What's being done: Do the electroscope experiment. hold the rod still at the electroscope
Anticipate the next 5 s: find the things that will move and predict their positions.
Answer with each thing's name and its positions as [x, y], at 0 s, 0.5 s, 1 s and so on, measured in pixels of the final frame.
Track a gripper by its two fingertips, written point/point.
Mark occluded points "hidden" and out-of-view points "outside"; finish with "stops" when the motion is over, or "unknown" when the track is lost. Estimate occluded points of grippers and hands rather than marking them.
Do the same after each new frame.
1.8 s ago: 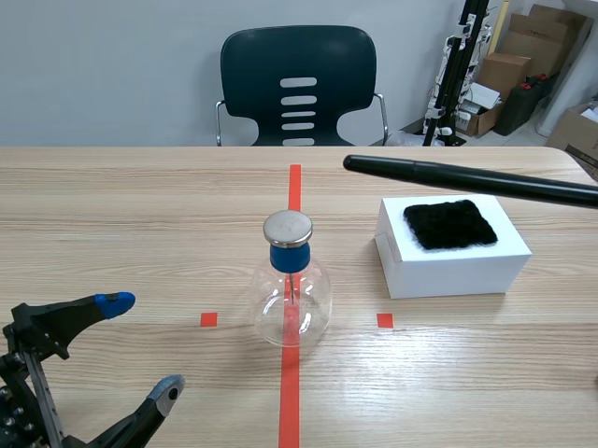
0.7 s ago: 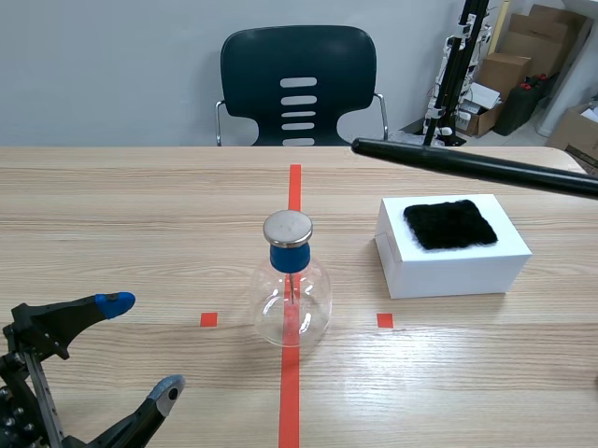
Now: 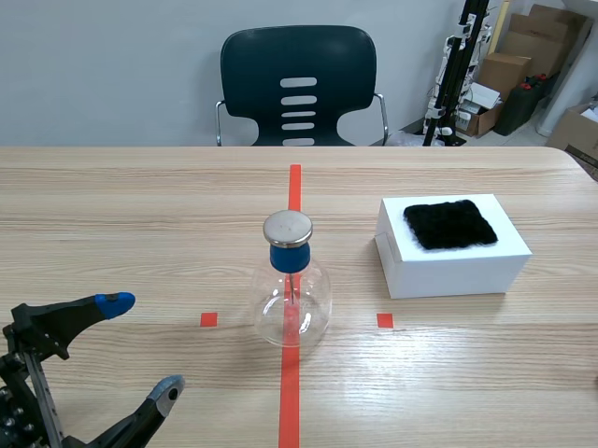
black rod with red tape: hidden [444, 79] [422, 106] [393, 143] [396, 149] [399, 156] [401, 160] stops
right gripper: outside [592, 28]/[584, 55] [556, 52]/[550, 77] [508, 86]/[505, 106] [508, 91]/[505, 111] [508, 96]/[506, 116] [507, 99]/[506, 119] stops

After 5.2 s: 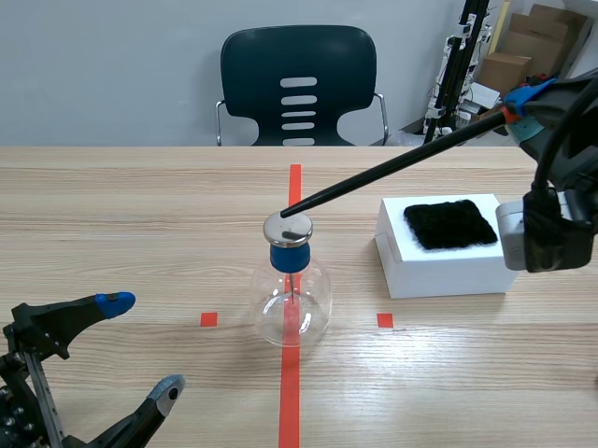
black rod with red tape: [402, 161] [403, 157] [414, 141] [445, 163] [430, 273] [419, 362] [419, 371] [419, 381] stops
right gripper: [506, 101]/[506, 120] [509, 98]/[508, 118] [520, 88]/[516, 109] outside outside [580, 348]/[571, 372] [578, 358]/[569, 382] [576, 369]/[567, 393] [575, 378]/[565, 401] stops

